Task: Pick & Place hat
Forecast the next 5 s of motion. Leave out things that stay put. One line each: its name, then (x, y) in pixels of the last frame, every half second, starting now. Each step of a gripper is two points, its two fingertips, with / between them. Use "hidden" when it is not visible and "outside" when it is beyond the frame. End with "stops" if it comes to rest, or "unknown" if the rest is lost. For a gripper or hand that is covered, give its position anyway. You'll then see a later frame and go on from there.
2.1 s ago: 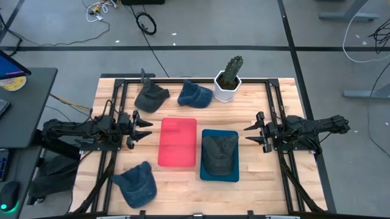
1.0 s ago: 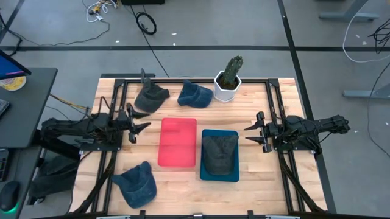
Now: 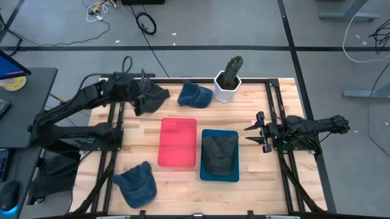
dark grey cap: (151, 96) (151, 96) (151, 96) (151, 96) (150, 96) (161, 90) (176, 102) (188, 126) (196, 140) (202, 146) (209, 146)
robot's left gripper: (149, 89)/(152, 97) (147, 91)/(149, 98) (147, 92)/(148, 98) (151, 93)/(152, 100) (150, 95)/(150, 99) (158, 88)/(158, 88) (177, 106)/(177, 106) (185, 128)/(185, 128) (192, 141)/(192, 141) (199, 146)/(199, 146) (206, 147)/(206, 147)

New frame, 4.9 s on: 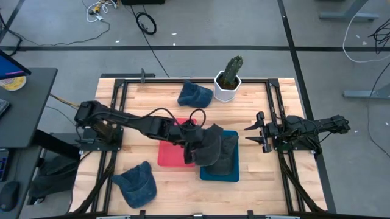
dark grey cap: (207, 145) (217, 151) (214, 151) (202, 152) (190, 144) (186, 130) (183, 119) (181, 116) (182, 123) (182, 128) (182, 133)
robot's left gripper: (203, 146)/(203, 146) (212, 150)/(212, 150) (207, 150)/(207, 150) (197, 150)/(197, 150) (187, 143)/(187, 143) (183, 130)/(183, 130) (181, 120)/(181, 120) (177, 118)/(177, 118) (177, 125)/(177, 125) (177, 127)/(177, 127) (178, 134)/(178, 134)
robot's right gripper: (246, 138)/(244, 130) (246, 138)/(244, 130) (246, 138)/(244, 130) (246, 138)/(244, 130) (257, 129)/(255, 121) (257, 126)/(255, 118) (236, 125)/(236, 116) (214, 126)/(213, 117) (201, 132)/(200, 123) (191, 135)/(189, 127) (189, 135)/(187, 127)

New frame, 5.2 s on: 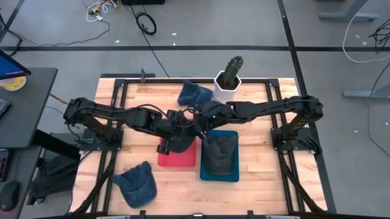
dark grey cap: (182, 134) (182, 135) (182, 136) (182, 136) (183, 135) (189, 136) (200, 142) (212, 151) (218, 159) (220, 156) (219, 153)
robot's left gripper: (179, 134)/(179, 134) (179, 135)/(179, 135) (179, 135)/(179, 135) (179, 135)/(179, 135) (179, 134)/(179, 136) (179, 129)/(178, 138) (176, 124)/(174, 133) (174, 122)/(172, 132) (175, 120)/(175, 129) (175, 111)/(175, 120) (174, 107)/(175, 116)
robot's right gripper: (189, 136)/(187, 128) (188, 135)/(186, 127) (189, 137)/(187, 129) (190, 141)/(187, 130) (188, 138)/(188, 137) (192, 139)/(192, 138) (209, 141)/(208, 140) (223, 150)/(223, 149) (230, 155)/(230, 155) (231, 153)/(231, 153) (229, 150)/(227, 147)

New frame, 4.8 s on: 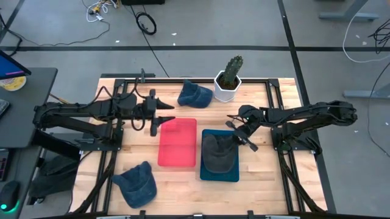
robot's left gripper: (174, 108)/(175, 117) (174, 107)/(175, 116) (173, 110)/(173, 119) (171, 112)/(171, 120) (169, 111)/(168, 120) (166, 118)/(165, 127) (164, 126)/(162, 135) (163, 129)/(161, 138) (162, 134)/(161, 143) stops
robot's right gripper: (230, 150)/(228, 148) (230, 151)/(225, 145) (225, 149)/(221, 140) (220, 156)/(218, 149) (216, 151)/(215, 145) (213, 132)/(213, 131) (217, 122)/(217, 122) (231, 112)/(231, 112) (238, 113)/(238, 113) (238, 119)/(238, 119) (242, 124)/(242, 124)

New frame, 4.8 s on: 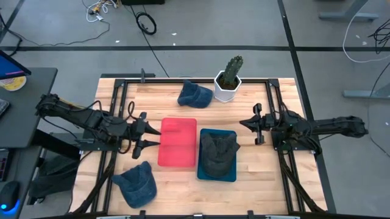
blue denim cap: (136, 185) (136, 185) (136, 185) (136, 185) (136, 185) (136, 185) (136, 185) (136, 185) (136, 185) (137, 185) (144, 190)
robot's left gripper: (161, 134)/(160, 143) (160, 134)/(160, 143) (160, 136)/(159, 145) (159, 133)/(159, 142) (157, 152)/(156, 159) (150, 166)/(150, 174) (137, 178)/(139, 184) (135, 182)/(137, 189) (136, 182)/(138, 189) (137, 185)/(138, 189) (142, 191)/(142, 192)

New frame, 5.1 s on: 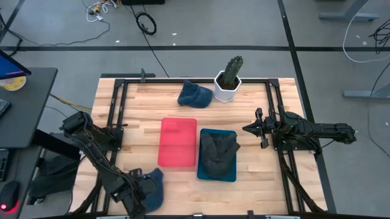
blue denim cap: (146, 191) (160, 176) (173, 155) (180, 143) (181, 143) (180, 144) (179, 145) stops
robot's left gripper: (144, 194)/(144, 194) (157, 177)/(157, 177) (174, 152)/(174, 152) (180, 147)/(180, 147) (181, 147)/(181, 147) (179, 148)/(179, 149) (176, 150)/(176, 151) (175, 147)/(175, 152) (176, 135)/(177, 143) (181, 114)/(184, 121) (195, 99)/(199, 105)

